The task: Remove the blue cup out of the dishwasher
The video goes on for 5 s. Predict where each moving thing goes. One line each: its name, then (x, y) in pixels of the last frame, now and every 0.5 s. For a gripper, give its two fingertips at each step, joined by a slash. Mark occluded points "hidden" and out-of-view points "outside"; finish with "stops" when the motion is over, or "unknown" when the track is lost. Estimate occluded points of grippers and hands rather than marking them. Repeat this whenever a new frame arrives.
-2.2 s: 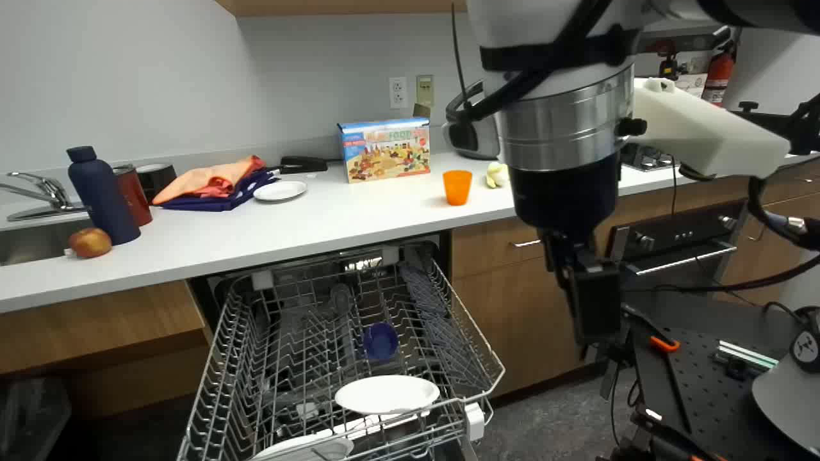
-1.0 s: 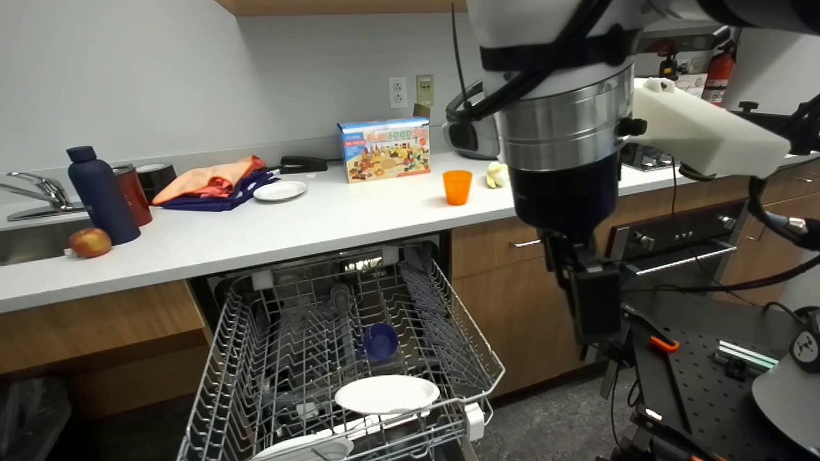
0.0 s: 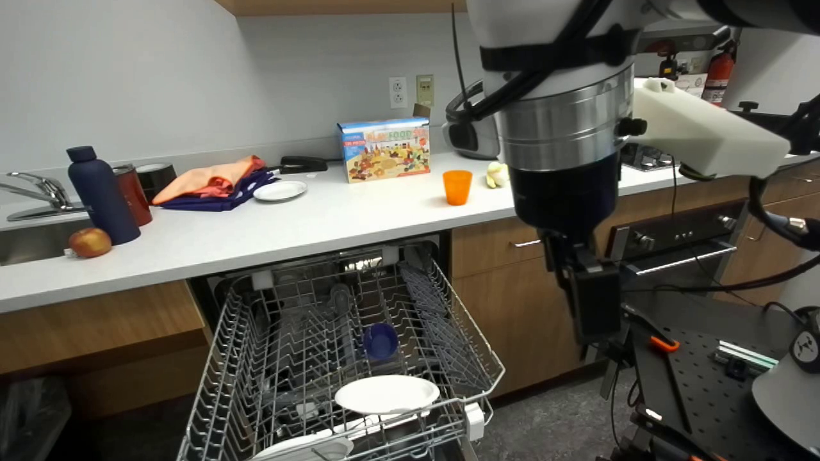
gripper: (554, 266)/(581, 332) (554, 266)/(581, 332) (536, 274)/(557, 338) (485, 254)/(487, 305) (434, 257)/(420, 304) (423, 262)/(406, 309) (416, 267)/(398, 314) (399, 266)/(375, 310) (407, 255)/(383, 292) stops

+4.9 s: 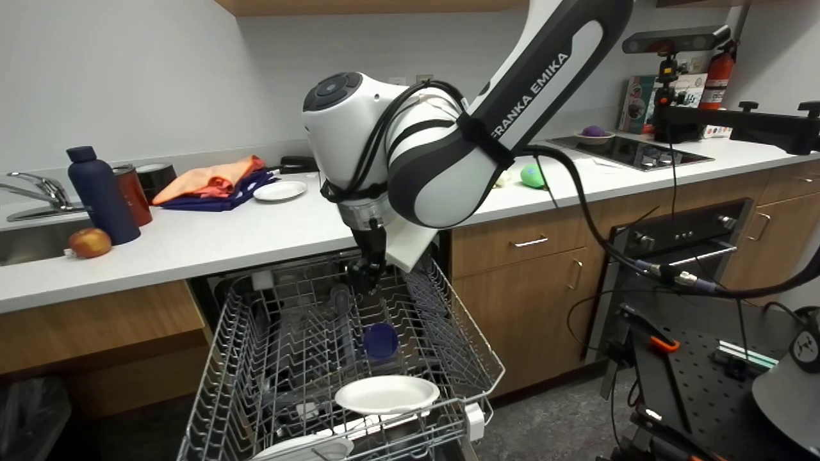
blue plastic cup: (379, 341) (379, 341) (379, 341) (379, 341) (379, 341) (379, 341) (379, 341) (379, 342) (377, 339) (376, 336) (370, 323)
gripper: (403, 255)/(377, 291) (404, 256)/(378, 292) (408, 274)/(385, 310) (403, 293)/(381, 327) (395, 305)/(375, 340) (392, 306)/(373, 340) (394, 305)/(377, 335) (387, 317)/(380, 328) (388, 321)/(386, 324) (387, 319)/(386, 322) (381, 306)/(379, 308)

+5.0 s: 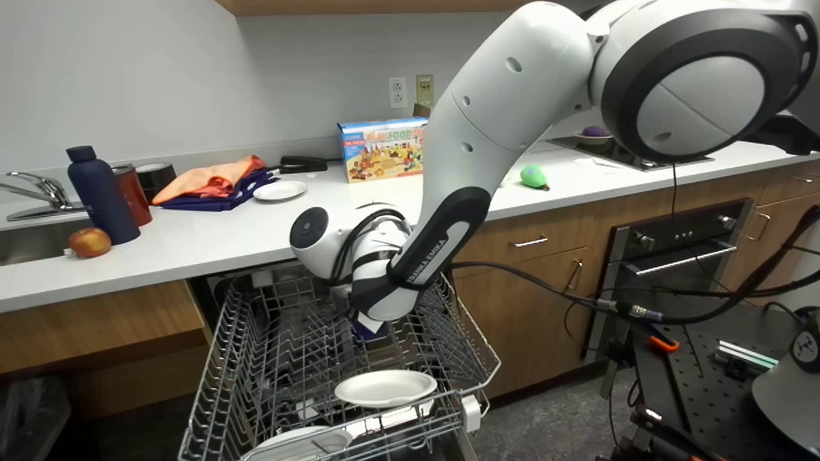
blue plastic cup: (370, 323) (348, 313) (342, 290) (344, 261) (356, 223) (366, 196) (366, 199) (369, 202) (377, 203) (384, 202) (388, 200)
gripper: (381, 306)/(379, 308) (363, 298)/(361, 300) (349, 290)/(346, 292) (354, 253)/(352, 255) (372, 202)/(370, 204) (387, 182)/(384, 184) (386, 191)/(383, 191) (384, 201)/(382, 201) (397, 199)/(394, 200) (403, 196)/(400, 196) (417, 202)/(401, 206)

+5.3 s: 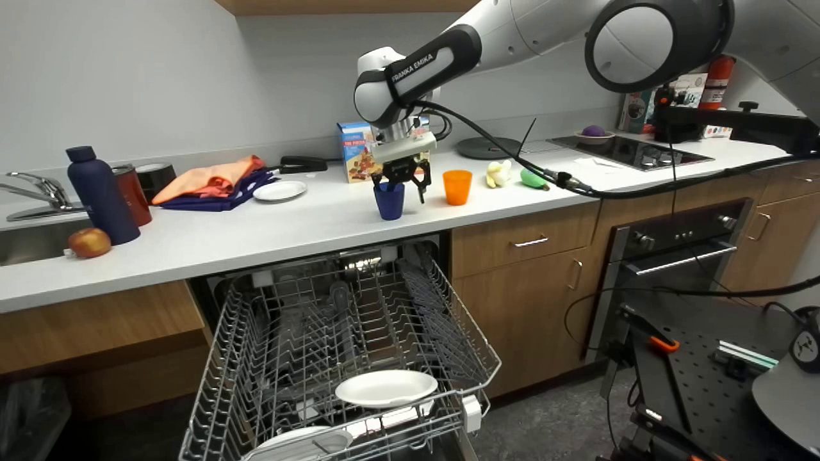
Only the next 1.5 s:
gripper: (422, 201)/(397, 208) (411, 186)/(378, 195) (400, 175)/(366, 183) (397, 167)/(361, 174)

